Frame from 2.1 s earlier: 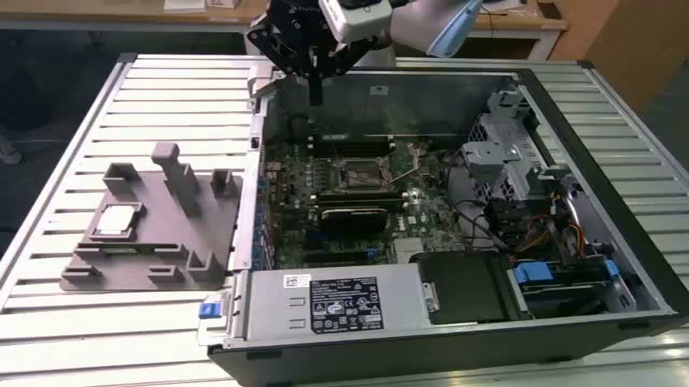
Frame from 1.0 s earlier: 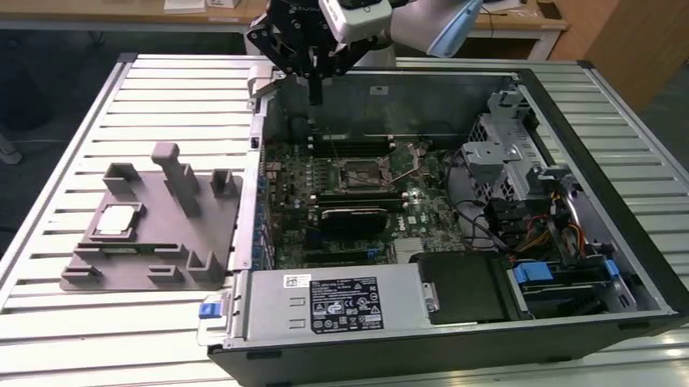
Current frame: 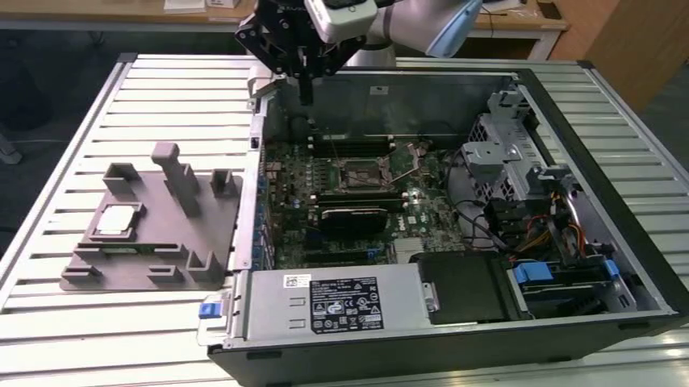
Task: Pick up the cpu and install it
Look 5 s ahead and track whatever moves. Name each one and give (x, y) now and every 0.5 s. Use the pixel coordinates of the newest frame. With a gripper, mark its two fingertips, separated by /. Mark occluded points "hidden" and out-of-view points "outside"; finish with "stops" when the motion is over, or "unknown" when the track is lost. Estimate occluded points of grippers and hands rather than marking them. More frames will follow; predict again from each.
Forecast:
gripper: (309, 111)/(309, 111) (303, 111)/(302, 111) (297, 111)/(296, 111) (290, 111)/(289, 111) (283, 111)/(282, 111) (275, 111)/(275, 111) (267, 111)/(267, 111) (260, 111)/(259, 111) (252, 111)/(252, 111) (245, 111)/(245, 111) (238, 111)/(237, 111)

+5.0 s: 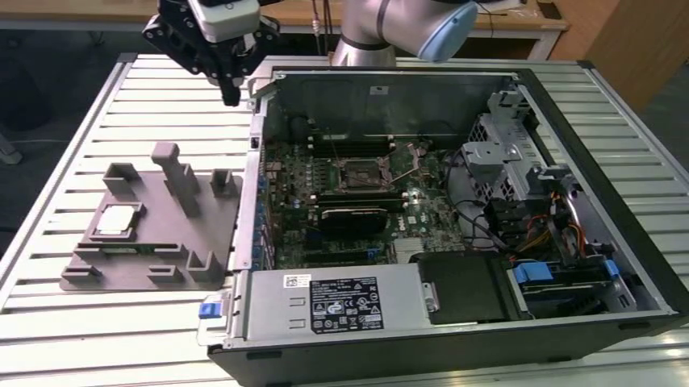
gripper: (238, 111)/(237, 111) (230, 111)/(230, 111) (223, 111)/(223, 111) (218, 112)/(217, 112) (212, 114)/(211, 114) (207, 116)/(207, 116) (204, 116)/(204, 116) (200, 117)/(200, 117) (196, 118)/(195, 118) (191, 119)/(191, 119) (186, 120)/(185, 120)

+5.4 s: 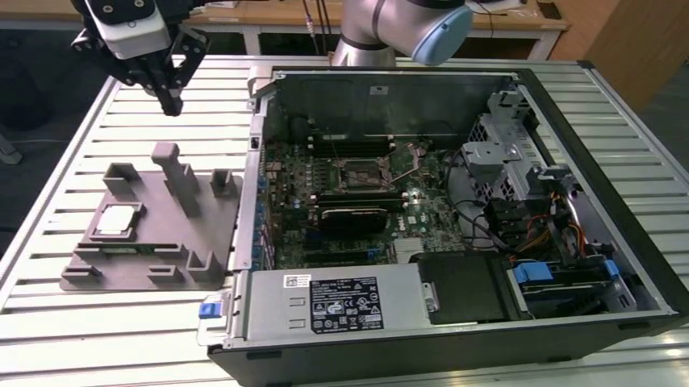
gripper: (182, 121)/(181, 121) (177, 121)/(177, 121) (172, 122)/(172, 122) (167, 123)/(166, 123) (161, 126)/(161, 126) (155, 130)/(155, 130) (151, 133)/(151, 133) (148, 136)/(147, 136) (144, 138)/(143, 138) (141, 140)/(140, 140) (137, 142)/(137, 142)

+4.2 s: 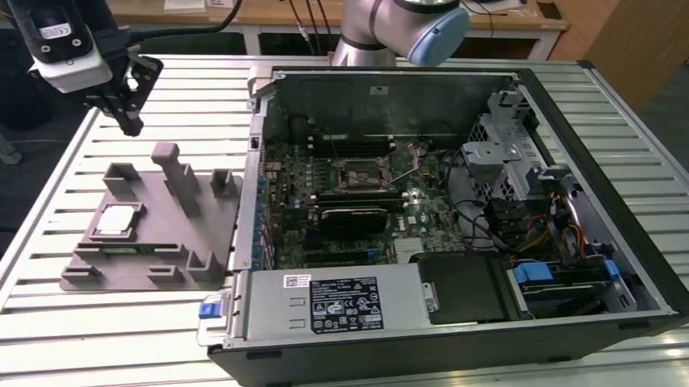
gripper: (142, 139)/(142, 139) (139, 141)/(139, 141) (135, 143)/(135, 143) (132, 146)/(131, 146) (129, 148)/(128, 148) (126, 152)/(126, 152) (124, 155)/(124, 155) (122, 159)/(121, 159) stops

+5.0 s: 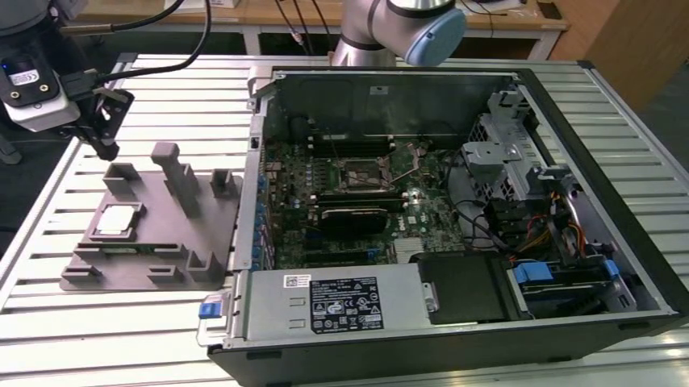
gripper: (118, 162)/(118, 162) (117, 164)/(117, 164) (116, 165)/(116, 165) (115, 166)/(115, 166) (114, 167)/(114, 167) (113, 169)/(112, 169) (111, 171)/(111, 171) (110, 176)/(110, 176) (110, 179)/(110, 179) stops

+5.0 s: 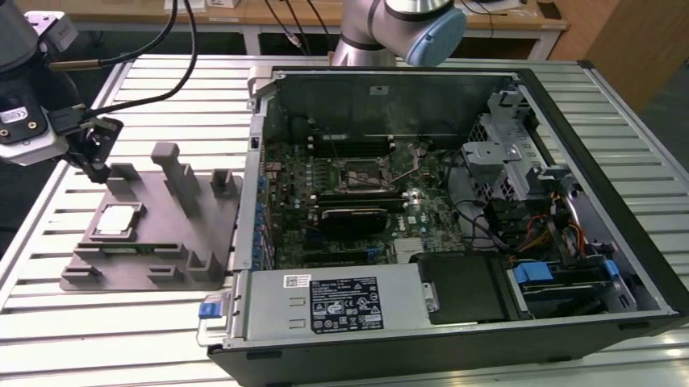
gripper: (110, 184)/(109, 184) (109, 187)/(109, 187) (109, 189)/(108, 189) (108, 191)/(107, 191) (107, 193)/(107, 193) (107, 196)/(107, 196) (108, 199)/(107, 199) (108, 202)/(107, 202) (109, 206)/(109, 206) (112, 210)/(111, 210) (114, 213)/(113, 213)

